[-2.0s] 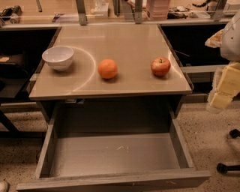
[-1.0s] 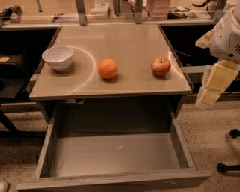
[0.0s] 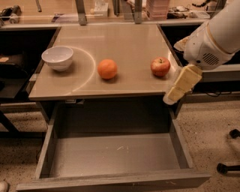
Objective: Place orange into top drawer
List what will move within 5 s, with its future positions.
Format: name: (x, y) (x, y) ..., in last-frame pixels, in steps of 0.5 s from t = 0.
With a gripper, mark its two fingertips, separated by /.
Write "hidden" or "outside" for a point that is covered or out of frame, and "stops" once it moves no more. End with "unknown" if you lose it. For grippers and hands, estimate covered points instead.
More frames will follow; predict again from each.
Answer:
robot gripper: (168, 101)/(175, 47) (156, 95)/(166, 43) (144, 90)/(155, 41) (135, 87)/(146, 41) (130, 86)/(140, 44) (124, 85)/(135, 48) (121, 85)/(132, 49) (111, 83)/(122, 49) (106, 83)/(116, 51) (104, 78)/(111, 58) (104, 78)/(110, 60)

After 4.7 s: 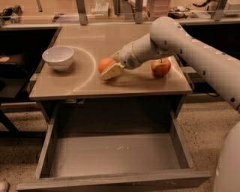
orange: (108, 68) (109, 68) (111, 69) (113, 72) (118, 82) (123, 91) (126, 105) (127, 120) (127, 126) (126, 130) (122, 134)
robot gripper: (103, 76)/(109, 60) (105, 78)/(111, 60) (106, 80)/(112, 60) (108, 84)/(115, 63) (112, 94)/(120, 71) (116, 104)/(125, 79) (118, 117)/(127, 94) (119, 130)/(129, 110) (121, 136)/(130, 117) (120, 140)/(129, 122) (115, 144)/(124, 127)

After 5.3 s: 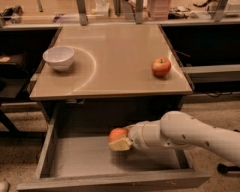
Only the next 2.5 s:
orange: (119, 137) (116, 141) (115, 143) (114, 143) (114, 143) (110, 146)
robot gripper: (112, 146)/(121, 130) (109, 149)/(118, 133) (107, 151)/(117, 135) (107, 151)/(117, 135) (107, 151)/(117, 135) (105, 157)/(123, 132)

